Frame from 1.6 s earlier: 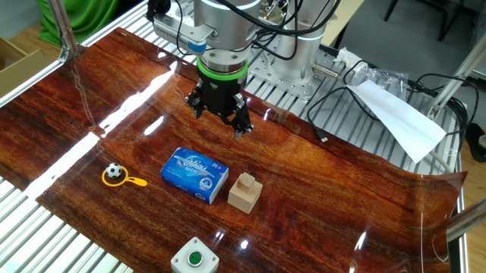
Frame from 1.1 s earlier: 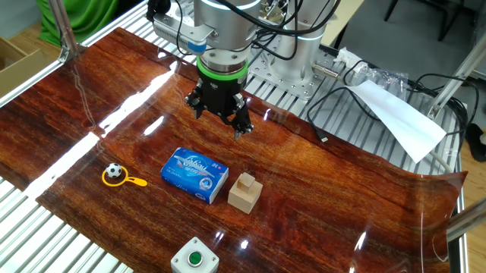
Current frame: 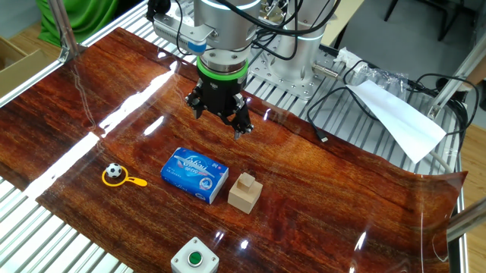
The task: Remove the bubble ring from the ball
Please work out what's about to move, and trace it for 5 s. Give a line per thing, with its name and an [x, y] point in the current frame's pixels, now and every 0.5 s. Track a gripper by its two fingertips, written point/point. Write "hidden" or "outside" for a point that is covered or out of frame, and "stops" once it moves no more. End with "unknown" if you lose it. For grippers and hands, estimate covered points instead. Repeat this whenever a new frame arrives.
black two-finger gripper: [197, 118]/[236, 139] [203, 123]/[230, 138] [208, 128]/[224, 136] [213, 133]/[217, 135] [212, 136]/[216, 138] [206, 140]/[210, 143] [202, 144]/[205, 146] [195, 148]/[198, 151] [188, 152]/[190, 154] [181, 158]/[182, 161] [169, 165]/[170, 168]

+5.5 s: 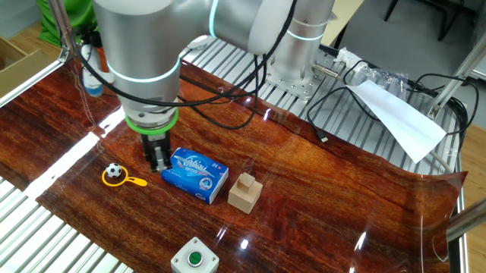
black two-finger gripper: [159, 168]/[159, 171] [151, 167]/[152, 170] [142, 166]/[142, 169] [141, 166]/[140, 169] [141, 166]/[140, 169] [141, 166]/[140, 169] [141, 167]/[140, 170] [143, 166]/[142, 169] [143, 165]/[142, 168] [140, 168]/[139, 172] [137, 171]/[134, 177]

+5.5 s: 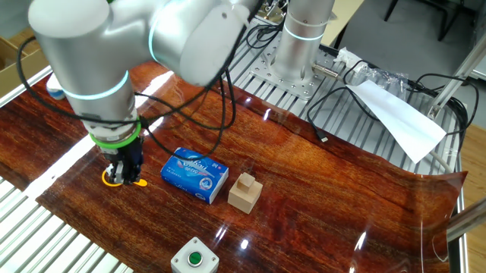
black two-finger gripper: [134, 174]/[130, 182] [134, 173]/[128, 186] [134, 172]/[125, 190] [135, 170]/[123, 196] [137, 168]/[121, 203] [137, 174]/[119, 209] [136, 175]/[120, 209] [135, 179]/[123, 206] [132, 184]/[126, 198] [129, 188]/[127, 193] [129, 188]/[126, 193]

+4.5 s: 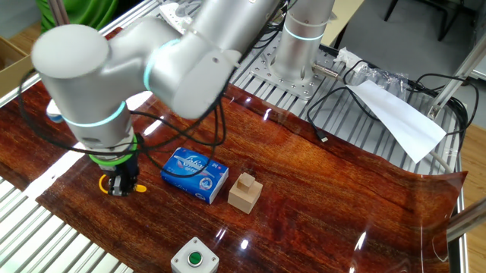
yellow bubble ring: [121, 185] [121, 185] [121, 185] [121, 185] [123, 181] [125, 177] stops
black two-finger gripper: [129, 188]/[127, 193] [129, 188]/[126, 193] [129, 188]/[126, 193] [128, 187]/[125, 193] [132, 181]/[123, 199] [135, 176]/[120, 204] [136, 175]/[120, 206] [136, 175]/[120, 206] [135, 175]/[119, 206] [135, 175]/[118, 206] [132, 181]/[121, 201]

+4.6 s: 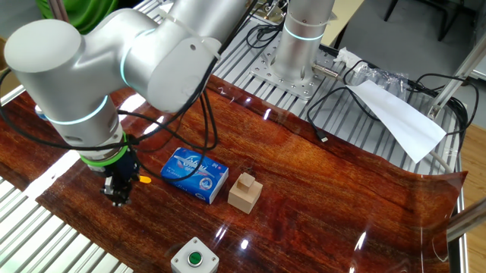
black two-finger gripper: [134, 175]/[118, 206] [131, 183]/[122, 200] [129, 189]/[126, 195] [129, 190]/[126, 195] [129, 190]/[127, 195] [128, 191]/[126, 196] [133, 184]/[130, 190] [140, 176]/[136, 184] [139, 173]/[135, 180] stops

